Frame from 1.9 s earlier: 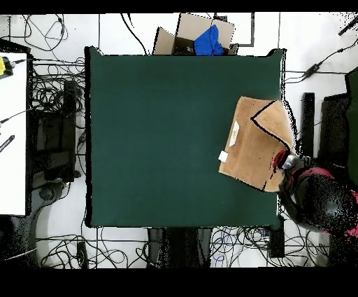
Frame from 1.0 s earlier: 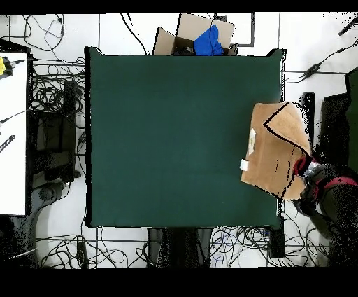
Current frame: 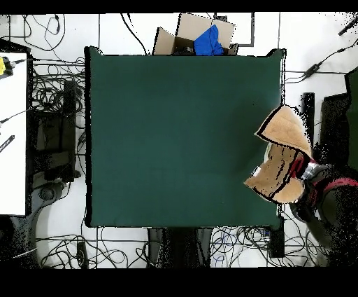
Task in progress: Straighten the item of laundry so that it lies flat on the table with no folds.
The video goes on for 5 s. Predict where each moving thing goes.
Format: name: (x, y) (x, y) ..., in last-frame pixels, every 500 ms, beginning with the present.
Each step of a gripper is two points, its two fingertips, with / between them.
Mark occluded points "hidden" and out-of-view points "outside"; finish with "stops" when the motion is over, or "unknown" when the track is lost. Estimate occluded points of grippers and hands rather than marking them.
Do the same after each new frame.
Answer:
tan towel: (281, 156) (266, 154) (264, 154) (261, 153) (257, 151) (249, 148) (234, 144) (225, 142) (219, 140) (211, 137) (207, 136)
gripper: (308, 160)/(308, 160) (292, 157)/(292, 157) (289, 157)/(289, 157) (285, 156)/(285, 156) (276, 151)/(276, 151) (261, 146)/(261, 146) (239, 143)/(239, 143) (224, 140)/(224, 140) (212, 133)/(212, 133) (199, 131)/(199, 131) (183, 127)/(183, 127)

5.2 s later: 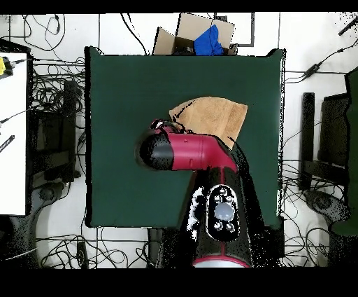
tan towel: (205, 136) (198, 133) (195, 132) (193, 132) stops
gripper: (176, 125)/(176, 125) (165, 122)/(165, 122) (164, 116)/(165, 116) (164, 109)/(174, 116) (167, 107)/(176, 114) (168, 106)/(177, 113) (178, 101)/(187, 108) (191, 97)/(191, 97) (191, 89)/(191, 89) (190, 85)/(190, 85) (190, 81)/(190, 81)

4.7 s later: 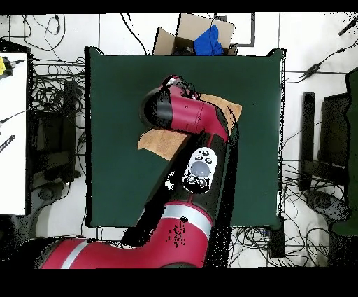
gripper: (190, 84)/(190, 84) (189, 80)/(189, 80) (186, 81)/(186, 81) (185, 82)/(185, 82) (185, 82)/(185, 82) (184, 82)/(184, 82) (181, 82)/(181, 82) (181, 81)/(181, 81) (180, 82)/(180, 82) (180, 80)/(180, 80) (180, 75)/(180, 75)

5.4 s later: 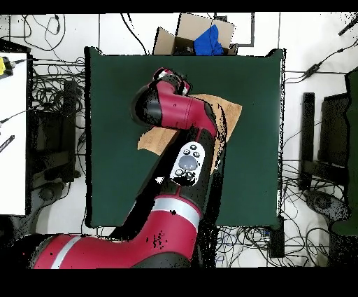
gripper: (183, 73)/(183, 73) (184, 75)/(184, 75) (185, 76)/(185, 76) (185, 80)/(185, 80) (193, 85)/(193, 85) (195, 86)/(195, 86) (193, 88)/(193, 88) (190, 88)/(190, 88) (187, 87)/(187, 87) stops

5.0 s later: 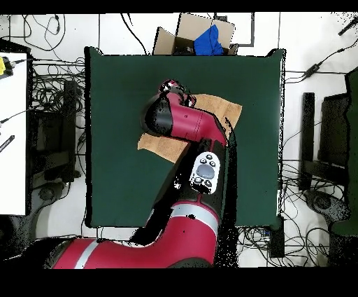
gripper: (185, 86)/(185, 86) (185, 89)/(185, 89) (184, 90)/(184, 90) (181, 91)/(181, 91) (177, 95)/(177, 95) (173, 103)/(173, 103) (173, 108)/(173, 108) (173, 108)/(173, 108) (173, 107)/(173, 107) (173, 105)/(173, 105) (174, 92)/(174, 92)

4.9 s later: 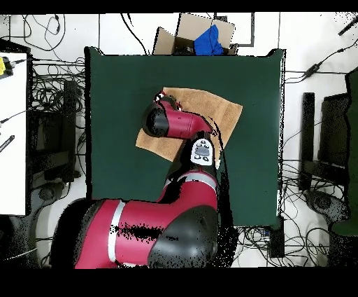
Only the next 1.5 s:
tan towel: (190, 128) (189, 119) (189, 108) (189, 108)
gripper: (173, 96)/(173, 96) (176, 75)/(176, 75) (179, 63)/(179, 63) (179, 66)/(179, 66)

